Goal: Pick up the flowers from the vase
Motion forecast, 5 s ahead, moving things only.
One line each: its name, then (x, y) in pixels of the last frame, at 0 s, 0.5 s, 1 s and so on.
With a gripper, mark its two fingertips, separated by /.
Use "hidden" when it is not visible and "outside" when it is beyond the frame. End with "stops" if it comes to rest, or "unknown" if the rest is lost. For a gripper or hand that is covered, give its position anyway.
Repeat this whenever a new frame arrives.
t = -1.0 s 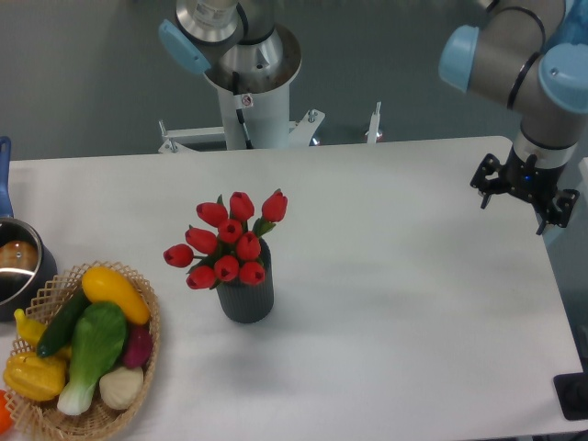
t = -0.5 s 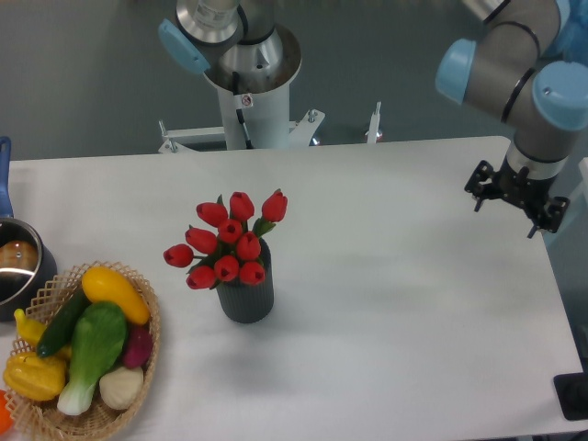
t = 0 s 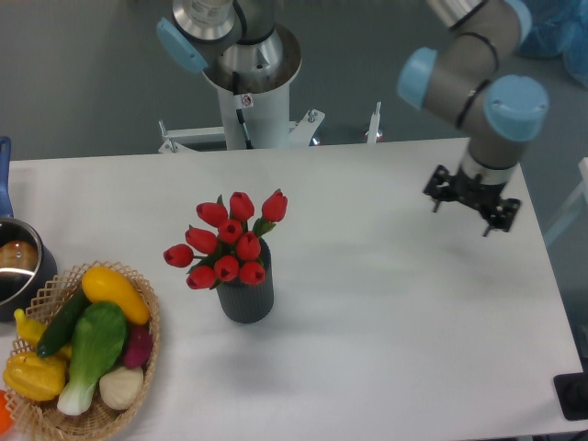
red tulip bouquet: (230, 243) (230, 243) (230, 243) (230, 243) (230, 243) (229, 243) (223, 243) (208, 241) (212, 231) (232, 214) (271, 192)
gripper: (488, 233)/(442, 211) (454, 223)/(410, 199) (467, 224)/(420, 201) (419, 254)/(370, 228) (356, 259)/(310, 227) (291, 246)/(250, 210) (253, 248)/(218, 212) (228, 233)/(228, 233) (236, 228)/(236, 228) (256, 202)/(256, 202) (265, 185)/(265, 185)

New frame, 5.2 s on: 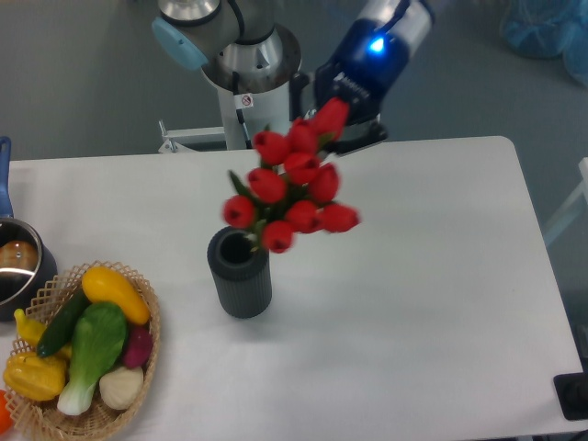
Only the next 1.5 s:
red tulip bouquet: (289, 181) (366, 172) (378, 215) (390, 259)
gripper: (296, 171)/(296, 171) (364, 160)/(364, 160) (406, 203)/(406, 203) (406, 233)/(406, 233)

